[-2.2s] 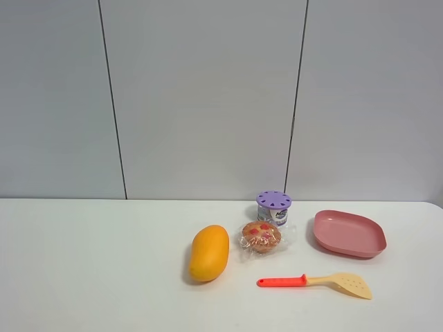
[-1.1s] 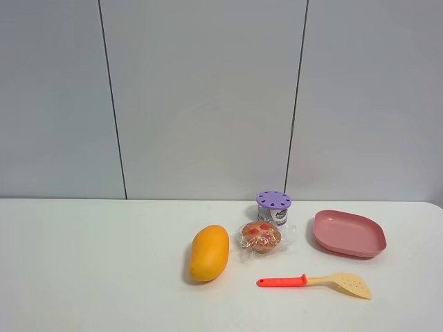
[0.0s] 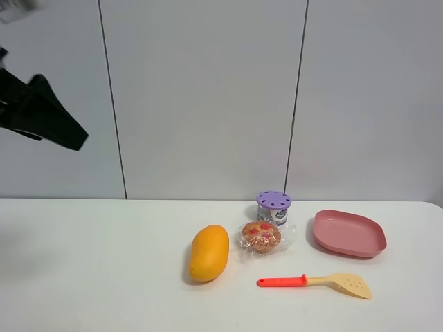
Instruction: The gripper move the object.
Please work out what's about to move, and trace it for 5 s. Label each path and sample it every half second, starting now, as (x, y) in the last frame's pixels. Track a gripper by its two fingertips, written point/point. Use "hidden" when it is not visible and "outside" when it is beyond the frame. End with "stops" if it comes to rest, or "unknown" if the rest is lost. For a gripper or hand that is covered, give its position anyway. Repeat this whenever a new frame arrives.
plastic-wrapped pastry with red toppings: (262, 238) (262, 238) (262, 238) (262, 238) (261, 238) (260, 239) (260, 236) (248, 207) (212, 140) (165, 163) (128, 206)
black two-finger gripper: (42, 138)/(83, 143) (106, 160)/(148, 171) (171, 182)/(213, 198) (236, 204)/(278, 226) (239, 215)/(281, 239) (240, 226)/(282, 251) (243, 229)/(278, 250) (234, 201)/(261, 218) (195, 135)/(228, 150) (147, 161)/(184, 171) (109, 206)/(148, 213)

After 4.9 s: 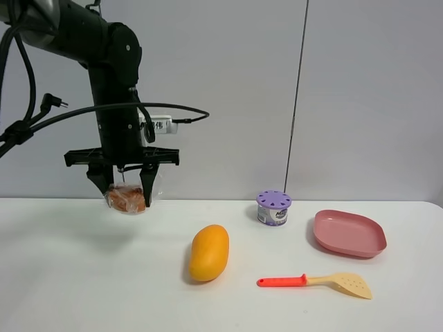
plastic-wrapped pastry with red toppings: (128, 199) (125, 228) (121, 246) (118, 255) (116, 260) stops
black two-finger gripper: (109, 198)/(148, 206) (105, 229)/(145, 232) (101, 249)/(142, 248) (99, 257)/(139, 258) (94, 262)/(139, 261) (85, 264)/(146, 259) (24, 122)/(98, 124) (0, 50)/(10, 56) outside outside outside

